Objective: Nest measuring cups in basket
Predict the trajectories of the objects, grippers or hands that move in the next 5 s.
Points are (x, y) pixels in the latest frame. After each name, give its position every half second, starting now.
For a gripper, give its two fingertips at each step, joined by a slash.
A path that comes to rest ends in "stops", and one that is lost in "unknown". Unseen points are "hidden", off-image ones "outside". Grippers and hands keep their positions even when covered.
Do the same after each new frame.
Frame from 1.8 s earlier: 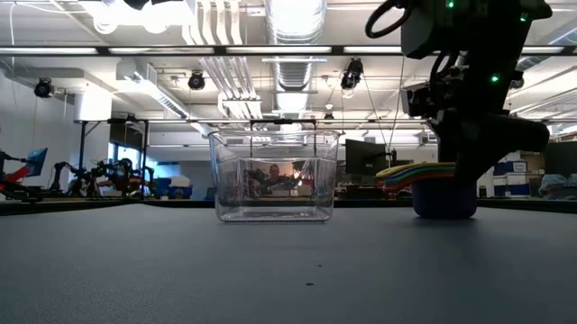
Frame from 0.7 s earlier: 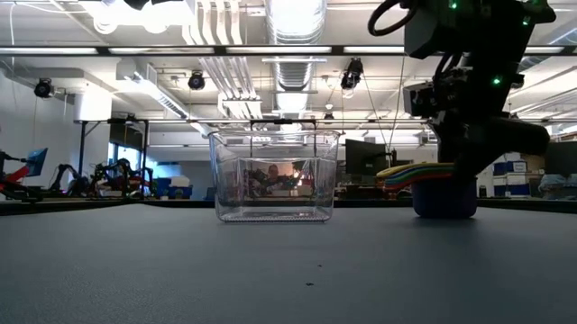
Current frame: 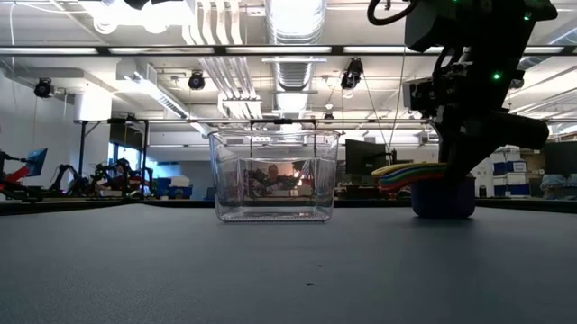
stack of colorful measuring cups: (434, 189) (432, 180) (437, 159) (406, 102) (356, 86) (310, 93) (284, 104) (280, 138) (276, 152) (273, 153) (272, 176)
robot's right gripper: (452, 205)/(447, 201) (444, 179)/(441, 177) (450, 159)/(447, 157) (419, 96)/(417, 96) (363, 79)/(361, 79) (317, 91)/(314, 90) (297, 100)/(293, 99) (296, 134)/(290, 131) (290, 147)/(284, 145) (287, 147)/(281, 145) (286, 168)/(280, 165)

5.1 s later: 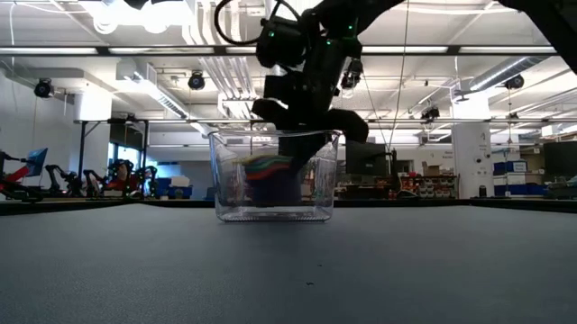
robot's left gripper: outside outside outside outside outside outside outside outside (234, 58)/(234, 57) (244, 130)/(244, 130) (255, 145)/(255, 145)
robot's right gripper: (287, 175)/(281, 172) (290, 182)/(278, 176) (293, 157)/(281, 152) (250, 134)/(250, 133) (242, 156)/(242, 156) (243, 167)/(243, 167) (250, 167)/(250, 167) (276, 108)/(276, 108) (315, 61)/(315, 61) (304, 62)/(304, 62) (312, 86)/(312, 86)

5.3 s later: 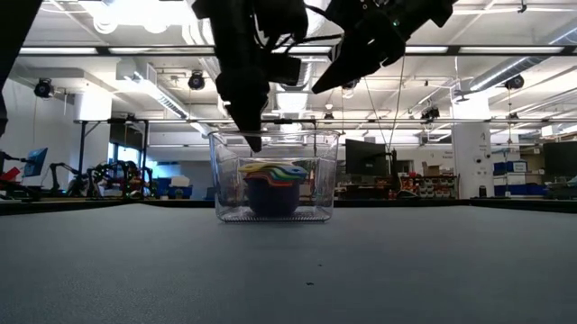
robot's left gripper: (258, 152)/(258, 152) (250, 158)/(250, 158) (250, 161)/(250, 161) (247, 166)/(247, 166) (266, 160)/(266, 160) (267, 171)/(267, 171) (263, 170)/(263, 170) (259, 116)/(259, 116) (248, 117)/(248, 117) (242, 120)/(242, 120) (242, 120)/(242, 120)
robot's right gripper: (311, 85)/(311, 85) (310, 84)/(310, 84) (310, 85)/(310, 85) (311, 87)/(311, 87) (311, 87)/(311, 87) (313, 89)/(313, 89) (312, 88)/(312, 88) (309, 93)/(309, 93) (295, 132)/(295, 132) (298, 154)/(298, 154) (295, 167)/(295, 167)

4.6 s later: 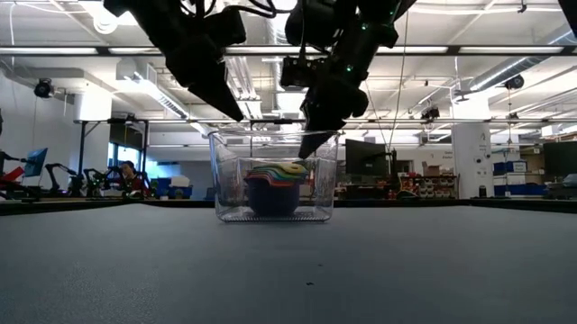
robot's left gripper: (242, 120)/(242, 120) (242, 119)/(242, 119) (242, 119)/(242, 119) (241, 120)/(241, 120) (240, 121)/(240, 121) (255, 133)/(255, 133) (257, 157)/(257, 157) (255, 165)/(255, 165) (255, 170)/(255, 170) (262, 161)/(262, 161) (257, 169)/(257, 169)
robot's right gripper: (298, 159)/(298, 159) (295, 167)/(295, 167) (290, 156)/(290, 156) (295, 174)/(295, 174) (289, 171)/(289, 171) (295, 158)/(295, 158) (300, 122)/(300, 122) (304, 112)/(304, 112) (307, 114)/(307, 114) stops

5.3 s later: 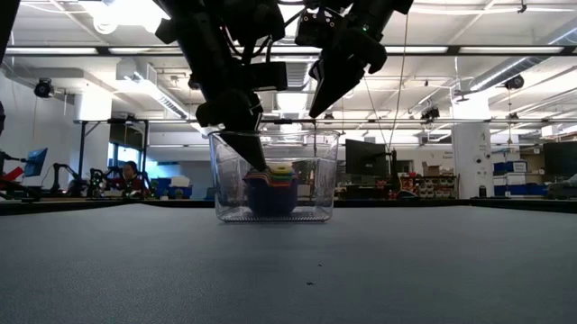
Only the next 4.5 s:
robot's left gripper: (263, 171)/(263, 171) (255, 168)/(255, 168) (233, 76)/(233, 76) (181, 23)/(181, 23) (159, 36)/(159, 36) (147, 56)/(147, 56) (143, 58)/(143, 58) (145, 67)/(145, 67) stops
robot's right gripper: (309, 117)/(309, 117) (314, 128)/(314, 128) (325, 76)/(325, 76) (382, 35)/(382, 35) (422, 34)/(422, 34) (454, 42)/(454, 42) (459, 77)/(459, 77) (461, 83)/(461, 83) stops

